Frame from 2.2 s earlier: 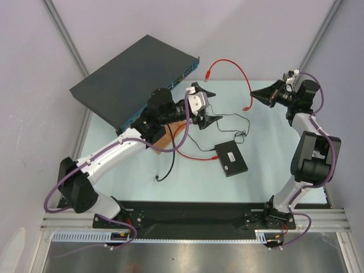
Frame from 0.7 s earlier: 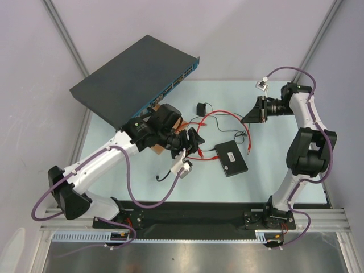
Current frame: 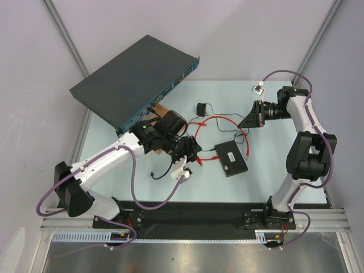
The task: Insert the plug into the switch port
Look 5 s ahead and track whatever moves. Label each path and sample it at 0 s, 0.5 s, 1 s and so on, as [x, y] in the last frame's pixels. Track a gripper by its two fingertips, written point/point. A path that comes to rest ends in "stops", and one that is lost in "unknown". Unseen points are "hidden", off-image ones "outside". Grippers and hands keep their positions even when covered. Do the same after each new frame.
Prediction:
red ethernet cable: [222, 135] [220, 138] [207, 143] [193, 149] [190, 152] [196, 152] [195, 152] [196, 152] [197, 152] [199, 151] [200, 150]
robot's left gripper: [201, 151]/[194, 155] [197, 155]/[197, 155] [201, 160]/[201, 160] [195, 171]/[195, 171] [204, 167]/[204, 167] [210, 171]/[210, 171] [209, 173]/[209, 173] [211, 171]/[211, 171] [212, 172]/[212, 172] [215, 170]/[215, 170] [216, 167]/[216, 167]
robot's right gripper: [238, 126]/[238, 126] [236, 128]/[236, 128] [212, 130]/[216, 130] [229, 120]/[239, 123] [243, 141]/[253, 146] [244, 145]/[251, 151] [242, 144]/[248, 149] [239, 146]/[245, 150] [238, 150]/[243, 155] [238, 155]/[241, 158] [238, 154]/[240, 157]

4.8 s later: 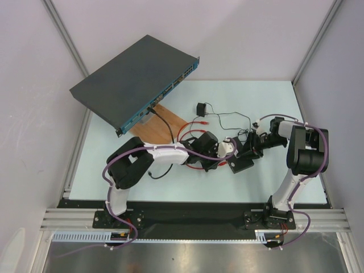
robot's right gripper: [237, 155]/[240, 158] [246, 141]/[249, 144] [245, 146]/[250, 150] [244, 150]/[248, 152] [243, 150]/[247, 153] [243, 150]/[247, 153] [242, 151]/[246, 153] [241, 152]/[245, 154] [241, 152]/[245, 154] stops

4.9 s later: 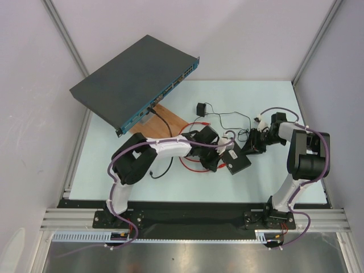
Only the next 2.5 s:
red ethernet cable: [197, 152] [196, 151] [196, 151] [196, 145] stops
small black network switch: [234, 156] [231, 155] [230, 155] [226, 160] stops
robot's left gripper: [216, 170]/[216, 170] [216, 170]/[216, 170] [215, 169]/[215, 169] [208, 158]/[211, 165] [219, 122]/[224, 140] [212, 85]/[225, 100]
robot's right gripper: [240, 152]/[243, 154] [238, 150]/[240, 151] [238, 150]/[240, 151] [234, 159]/[238, 162] [245, 119]/[254, 124] [243, 98]/[255, 98]

